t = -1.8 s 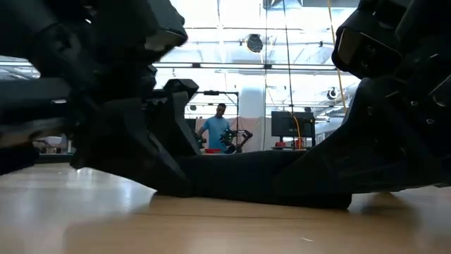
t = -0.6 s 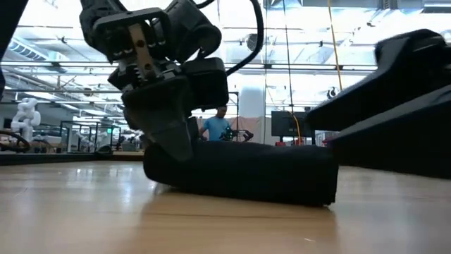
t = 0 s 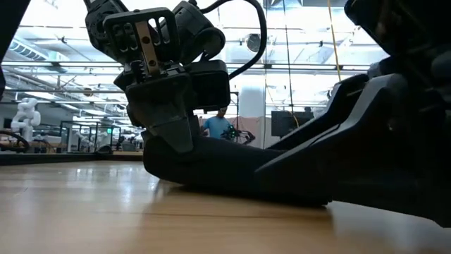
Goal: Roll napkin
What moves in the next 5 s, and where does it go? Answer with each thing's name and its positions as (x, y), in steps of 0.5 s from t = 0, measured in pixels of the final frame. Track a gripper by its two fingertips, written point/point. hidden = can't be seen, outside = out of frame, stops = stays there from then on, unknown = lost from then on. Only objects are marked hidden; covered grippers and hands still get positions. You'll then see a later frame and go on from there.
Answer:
black cloth napkin: (238, 172) (236, 175) (235, 176) (236, 176) (238, 177) (245, 175) (242, 172) (229, 170) (239, 170) (243, 169) (242, 171)
robot's left gripper: (175, 183)/(173, 177) (183, 185)/(181, 180) (177, 146)/(158, 110) (190, 137)/(153, 149) (198, 163)/(166, 193) (195, 187)/(191, 190) (171, 193)/(164, 190) (163, 177)/(157, 170) (169, 196)/(165, 189) (185, 181)/(180, 171) (227, 131)/(209, 114)
robot's right gripper: (254, 202)/(263, 175) (262, 225)/(270, 206) (265, 223)/(269, 214) (271, 230)/(274, 221) (272, 231)/(275, 223) (272, 232)/(275, 223) (330, 222)/(316, 187) (296, 146)/(292, 131) (244, 200)/(262, 178) (256, 199)/(259, 196) (258, 215)/(258, 214)

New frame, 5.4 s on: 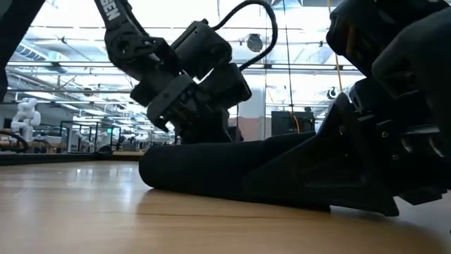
black cloth napkin: (235, 171) (203, 170) (171, 168) (138, 167) (145, 167) (151, 168) (161, 167) (176, 166) (184, 167) stops
robot's left gripper: (254, 180)/(249, 177) (205, 195)/(204, 195) (175, 151)/(175, 150) (98, 143)/(73, 146) (98, 145)/(54, 163) (101, 173)/(96, 175) (88, 181)/(85, 181) (121, 162)/(119, 160) (125, 175)/(124, 173) (125, 179)/(125, 177) (124, 180)/(124, 178)
robot's right gripper: (254, 221)/(255, 220) (217, 216)/(218, 215) (164, 207)/(165, 206) (157, 208)/(158, 208) (162, 205)/(163, 205) (162, 206)/(164, 206) (181, 217)/(192, 203) (309, 165)/(287, 136) (214, 182)/(223, 142) (198, 191)/(209, 157) (197, 193)/(208, 161)

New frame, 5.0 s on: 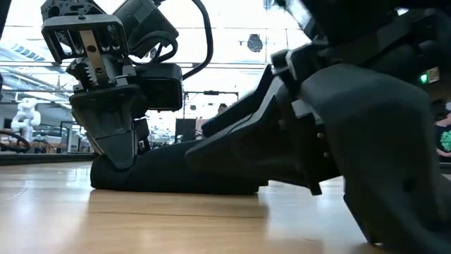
robot's left gripper: (124, 180)/(124, 178) (126, 180)/(125, 178) (131, 179)/(130, 177) (134, 178)/(133, 176) (134, 178)/(133, 175) (140, 172)/(136, 161) (171, 103)/(143, 79) (164, 137)/(129, 160) (167, 163)/(144, 182) (166, 152)/(140, 175) (166, 133)/(139, 161)
robot's right gripper: (197, 193)/(208, 161) (192, 212)/(198, 173) (180, 190)/(188, 156) (194, 201)/(202, 169) (199, 204)/(209, 175) (211, 232)/(220, 205) (212, 234)/(222, 209) stops

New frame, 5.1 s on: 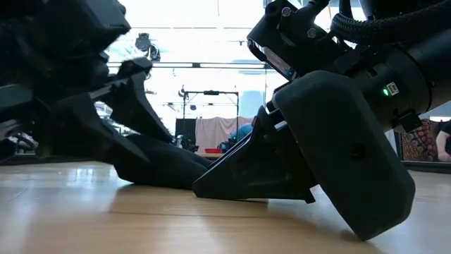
black cloth napkin: (186, 168) (186, 169) (185, 171) (185, 172) (181, 170) (176, 169) (170, 166) (162, 163) (154, 160) (155, 160) (159, 163)
robot's left gripper: (170, 141)/(147, 165) (173, 167)/(171, 169) (159, 181)/(156, 177) (152, 177)/(150, 171) (154, 176)/(152, 170) (139, 175)/(129, 159) (138, 111)/(109, 90) (122, 125)/(73, 140) (139, 124)/(107, 151) (149, 150)/(121, 174) (136, 180)/(132, 182)
robot's right gripper: (210, 237)/(220, 212) (211, 227)/(220, 202) (282, 175)/(274, 145) (238, 193)/(239, 160) (222, 210)/(226, 186) (225, 205)/(226, 203) (212, 198)/(214, 197) (192, 191)/(194, 192) (188, 183)/(190, 186) (187, 186)/(189, 188) (188, 186)/(193, 191)

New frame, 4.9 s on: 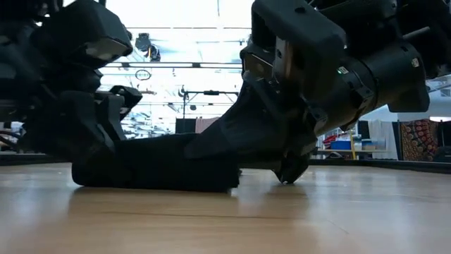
black cloth napkin: (157, 162) (164, 164) (148, 167) (148, 168) (145, 169) (142, 171) (140, 172) (129, 171) (115, 168) (107, 164) (102, 158)
robot's left gripper: (134, 178)/(131, 180) (126, 194)/(120, 194) (111, 187)/(106, 181) (112, 187)/(109, 180) (111, 187)/(107, 180) (112, 188)/(108, 182) (118, 187)/(114, 181) (94, 169)/(59, 129) (113, 102)/(55, 77) (107, 150)/(43, 181) (115, 153)/(85, 176)
robot's right gripper: (186, 185)/(190, 189) (253, 157)/(251, 148) (243, 162)/(235, 134) (168, 173)/(187, 138) (166, 207)/(180, 178) (176, 226)/(196, 183) (178, 230)/(193, 202) (181, 242)/(191, 224) (170, 223)/(177, 216) (146, 221)/(153, 220) (142, 213)/(149, 216)

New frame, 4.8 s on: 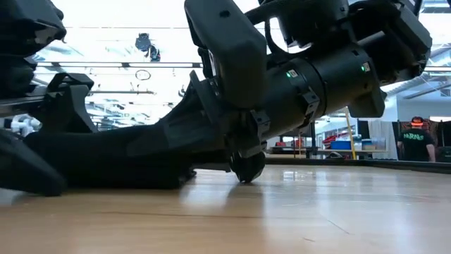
black cloth napkin: (106, 159) (97, 156) (83, 161) (99, 159) (122, 155) (145, 152) (138, 160) (127, 165) (122, 166) (115, 166) (101, 164)
robot's left gripper: (112, 161)/(64, 193) (111, 152)/(88, 168) (69, 171)/(62, 175) (54, 157)/(38, 164) (97, 181)/(85, 185) (147, 143)/(141, 146) (135, 162)/(128, 165) (125, 174)/(117, 177) (116, 178)/(108, 181) (116, 178)/(108, 181) (87, 128)/(43, 120)
robot's right gripper: (142, 213)/(149, 216) (141, 214)/(148, 218) (168, 207)/(177, 210) (143, 146)/(154, 150) (176, 208)/(176, 208) (235, 143)/(239, 143) (203, 152)/(215, 157) (148, 181)/(184, 159) (151, 178)/(186, 154) (143, 191)/(164, 181) (147, 196)/(152, 194)

